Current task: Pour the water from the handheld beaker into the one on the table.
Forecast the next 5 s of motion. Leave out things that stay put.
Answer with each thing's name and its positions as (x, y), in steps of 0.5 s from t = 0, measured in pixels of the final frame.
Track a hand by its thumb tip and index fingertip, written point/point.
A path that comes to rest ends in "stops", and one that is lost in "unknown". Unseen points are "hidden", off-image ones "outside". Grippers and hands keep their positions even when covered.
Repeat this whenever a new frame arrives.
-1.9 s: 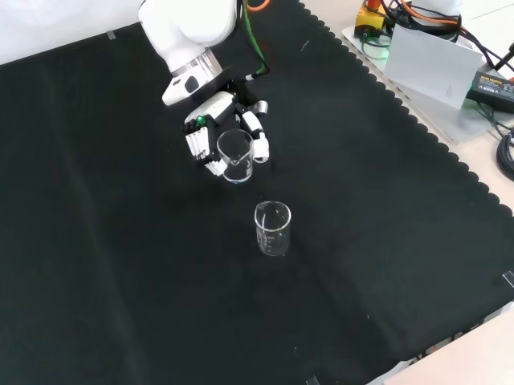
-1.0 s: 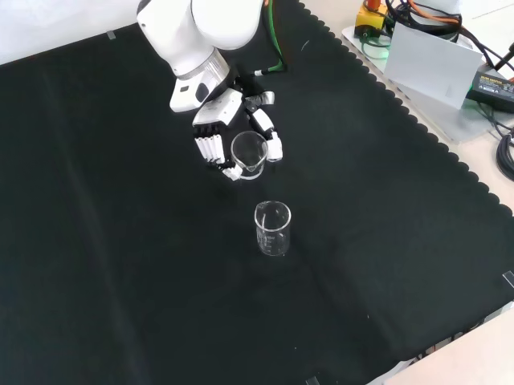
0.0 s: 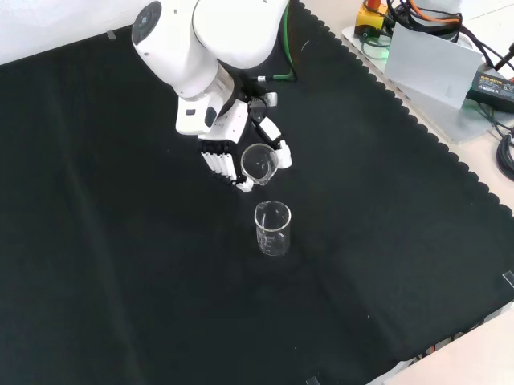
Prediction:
clear glass beaker: (259, 163) (267, 168) (268, 170) (270, 172) (270, 172) (271, 174) (270, 175) (270, 175) (272, 176) stops
five-fingered robot hand: (284, 164)/(250, 187) (292, 168)/(258, 192) (292, 170)/(259, 194) (293, 172)/(259, 196) (292, 173)/(259, 195) (292, 176)/(258, 197) (291, 176)/(257, 198) (290, 176)/(256, 199) (292, 176)/(257, 199) stops

